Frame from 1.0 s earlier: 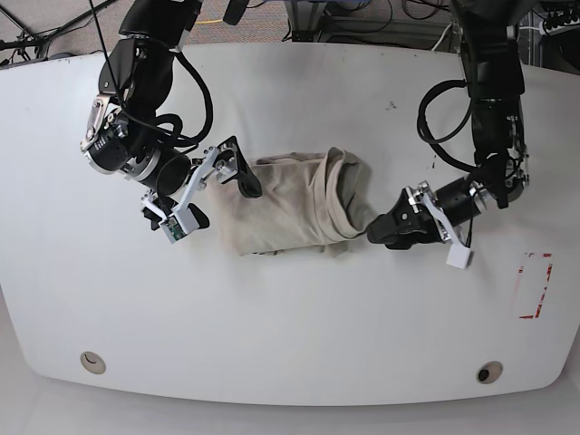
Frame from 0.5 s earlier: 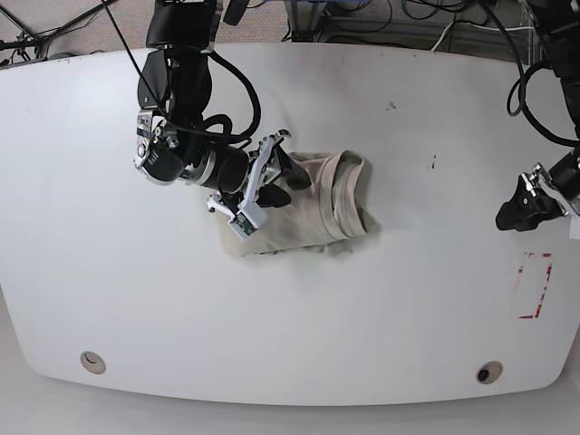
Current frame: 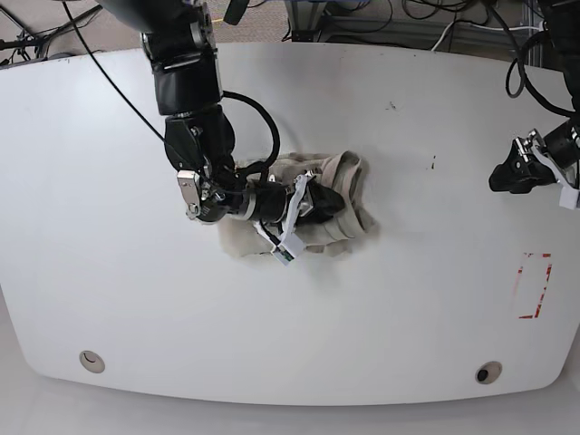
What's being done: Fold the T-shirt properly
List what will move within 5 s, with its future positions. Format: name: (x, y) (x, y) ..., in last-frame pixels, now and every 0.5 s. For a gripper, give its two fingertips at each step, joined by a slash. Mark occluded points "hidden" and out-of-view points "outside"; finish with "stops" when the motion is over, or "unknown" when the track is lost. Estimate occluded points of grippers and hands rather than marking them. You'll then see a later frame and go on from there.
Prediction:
beige T-shirt: (295, 204) (266, 218) (258, 218) (260, 214) (269, 193) (277, 172) (281, 164) (283, 164) (290, 165) (300, 171) (319, 179)
robot's left gripper: (514, 198)/(498, 196) (463, 204)/(442, 188) (381, 224)/(356, 205) (339, 231)/(311, 214) (365, 252)/(340, 237) (382, 265)/(358, 249) (362, 232)/(339, 204) (362, 153)/(341, 127) (373, 196)/(352, 173) (382, 244)/(362, 225) (377, 279)/(355, 258)
robot's right gripper: (339, 213)/(329, 221) (299, 244)/(289, 250) (212, 267)/(201, 272) (217, 259)/(206, 263) (207, 236)/(195, 239) (214, 189)/(201, 194) (189, 207)/(175, 213) (206, 206)/(193, 211) (223, 182)/(211, 188) (246, 154)/(233, 161) (281, 163)/(268, 171)

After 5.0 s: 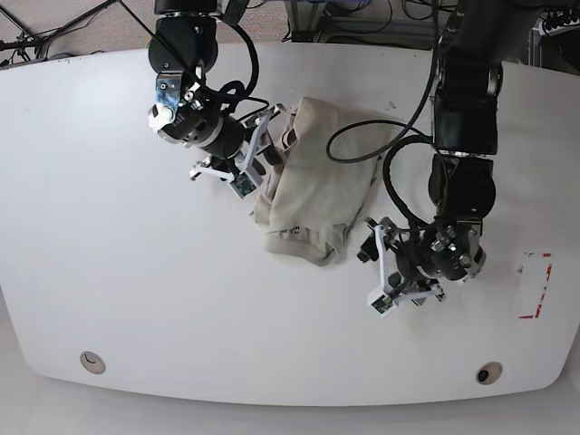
beige T-shirt: (319, 179) (319, 179) (340, 186) (391, 204) (483, 193) (562, 174) stops
robot's left gripper: (377, 279)/(355, 258) (381, 272)/(353, 249) (343, 217)/(312, 200) (366, 212)/(338, 198) (505, 206)/(479, 193) outside/(561, 178) outside/(562, 215) (501, 236)/(472, 221) (454, 126)/(422, 111) (423, 4)/outside outside
robot's right gripper: (281, 163)/(268, 171) (192, 178)/(178, 184) (169, 181)/(155, 186) (169, 178)/(155, 184) (173, 181)/(159, 186) (177, 178)/(163, 183) (179, 180)/(165, 185) (169, 168)/(155, 173) (152, 95)/(138, 99) (169, 25)/(156, 28) outside

